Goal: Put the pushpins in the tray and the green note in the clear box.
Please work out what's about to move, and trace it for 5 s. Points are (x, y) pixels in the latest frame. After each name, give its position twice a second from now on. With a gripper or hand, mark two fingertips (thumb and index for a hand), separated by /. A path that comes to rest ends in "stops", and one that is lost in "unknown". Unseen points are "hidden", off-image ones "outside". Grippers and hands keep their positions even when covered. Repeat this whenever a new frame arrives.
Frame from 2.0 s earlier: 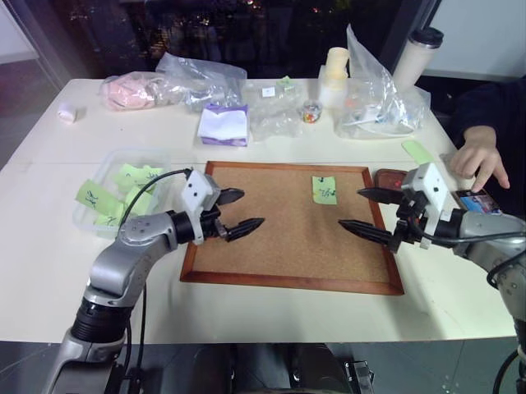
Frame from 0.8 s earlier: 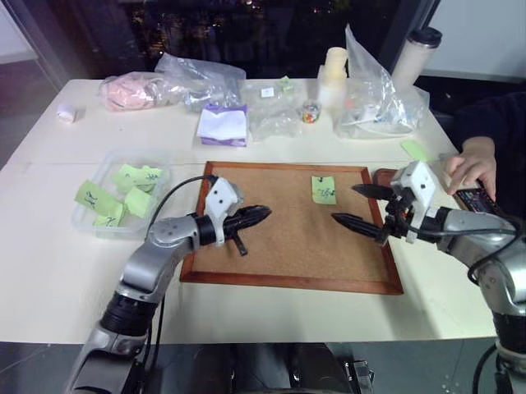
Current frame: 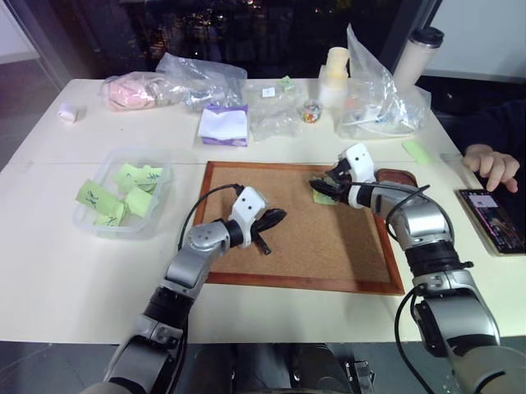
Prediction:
blue pushpin: (321, 179) (321, 179) (320, 176) (351, 164) (394, 169) (393, 180) (392, 182) (392, 182) (392, 182) (392, 182) hidden
dark green pushpin: hidden hidden hidden (332, 193) (332, 193) (332, 193) (332, 193) hidden (332, 193) (344, 183) (373, 160)
right gripper: (325, 173)/(309, 182) (321, 179)/(318, 181) (319, 174)/(317, 176) (350, 159)/(348, 161) (394, 165)/(391, 167) (395, 175)/(384, 178) (380, 177)/(360, 183) (334, 185)/(321, 195) (330, 188)/(324, 193) (341, 179)/(338, 181) (370, 155)/(368, 158)
human hand: (465, 164)/(483, 176) (463, 164)/(482, 180) (461, 165)/(479, 180) (462, 169)/(474, 183) (463, 171)/(471, 183) (460, 172)/(467, 184) (459, 170)/(468, 183) (461, 168)/(474, 182) (460, 168)/(473, 182) (461, 170)/(473, 184) (463, 172)/(475, 186)

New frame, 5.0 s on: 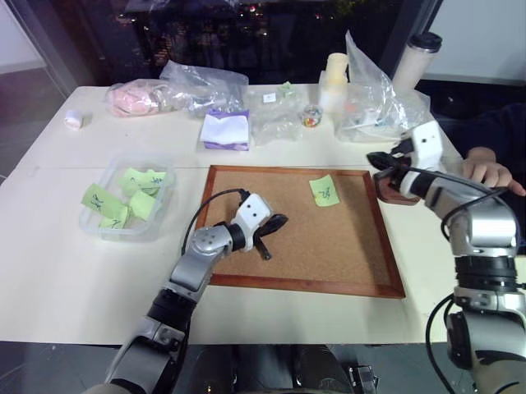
green paper note: (324, 191) (324, 191) (321, 191) (321, 191) (321, 191) (321, 189) (323, 183) (326, 184) (324, 185) (319, 189) (304, 200)
dark green pushpin: (372, 158) (393, 182) hidden (400, 179) (400, 179) (400, 179) (401, 179) (402, 178) (403, 178) (403, 178) hidden
yellow pushpin: (315, 196) (315, 196) (313, 196) (313, 196) (313, 196) (313, 194) (315, 185) (317, 188) (313, 191) (310, 194) hidden
left gripper: (286, 216)/(288, 219) (286, 216)/(288, 219) (284, 217)/(286, 220) (284, 217)/(287, 220) (284, 217)/(286, 220) (283, 216)/(285, 219) (287, 205)/(289, 207) (296, 176)/(302, 176) (308, 171)/(314, 171) (312, 178)/(315, 178) (300, 187)/(302, 188)
right gripper: (369, 154)/(367, 156) (391, 178)/(388, 180) (398, 176)/(381, 181) (332, 178)/(318, 187) (319, 192)/(307, 200) (313, 192)/(310, 194) (315, 182)/(313, 184) (318, 185)/(316, 188) (314, 188)/(311, 191) (311, 191)/(308, 194) (331, 188)/(328, 190)

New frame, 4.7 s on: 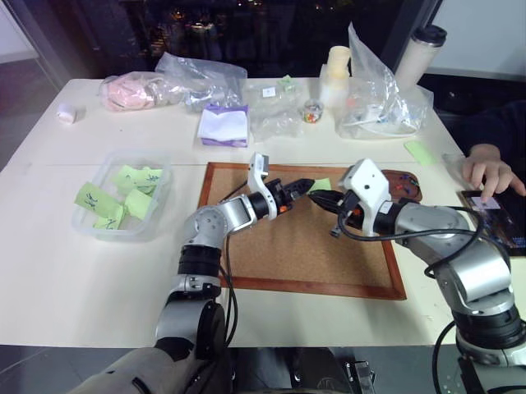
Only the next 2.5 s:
green paper note: (318, 190) (292, 208) (266, 225) (242, 208) (204, 186) (147, 180)
yellow pushpin: (310, 195) hidden hidden (391, 181) hidden (391, 181)
left gripper: (312, 180)/(315, 181) (289, 193)/(292, 194) (265, 206)/(268, 208) (241, 188)/(244, 191) (200, 167)/(204, 169) (140, 163)/(143, 164)
right gripper: (310, 192)/(307, 195) (349, 184)/(346, 186) (388, 176)/(385, 178) (398, 176)/(386, 179) (351, 182)/(337, 204) (312, 191)/(301, 226)
human hand: (465, 173)/(475, 188) (466, 173)/(476, 190) (467, 173)/(477, 192) (464, 174)/(475, 192) (463, 170)/(473, 185) (485, 191)/(497, 205)

